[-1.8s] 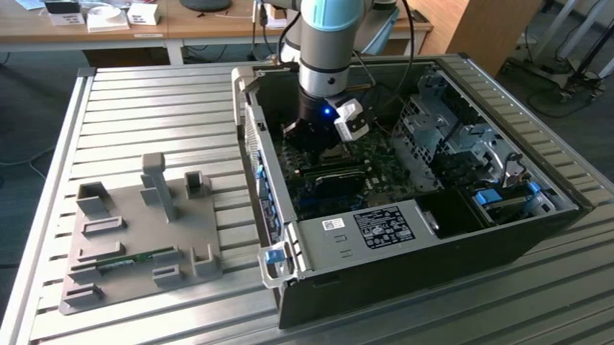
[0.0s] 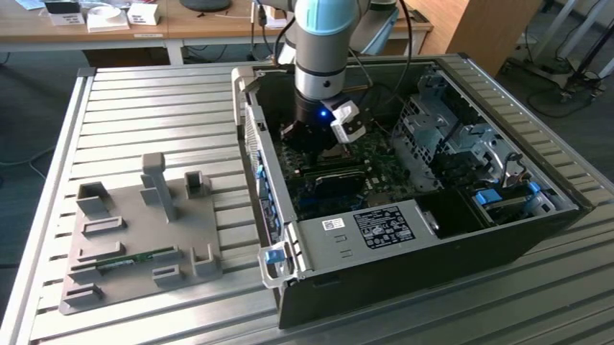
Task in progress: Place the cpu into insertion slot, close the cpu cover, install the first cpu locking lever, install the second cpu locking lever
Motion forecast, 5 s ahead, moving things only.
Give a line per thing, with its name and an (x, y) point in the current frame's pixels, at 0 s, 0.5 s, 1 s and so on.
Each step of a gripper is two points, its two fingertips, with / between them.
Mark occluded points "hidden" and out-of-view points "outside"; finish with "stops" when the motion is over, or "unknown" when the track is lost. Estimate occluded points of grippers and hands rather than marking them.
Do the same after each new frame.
metal cpu locking lever: (313, 161) (313, 161) (313, 161) (313, 160) (314, 159) (315, 157) (316, 157) (318, 156) (322, 155) (325, 155) (327, 155)
gripper: (315, 161)/(315, 161) (314, 162)/(314, 162) (315, 162)/(314, 162) (315, 161)/(315, 161) (315, 157)/(315, 157) (316, 153)/(316, 153) (316, 152)/(316, 152) (320, 151)/(320, 151) (326, 150)/(326, 150) (333, 149)/(333, 149) (337, 148)/(336, 148)

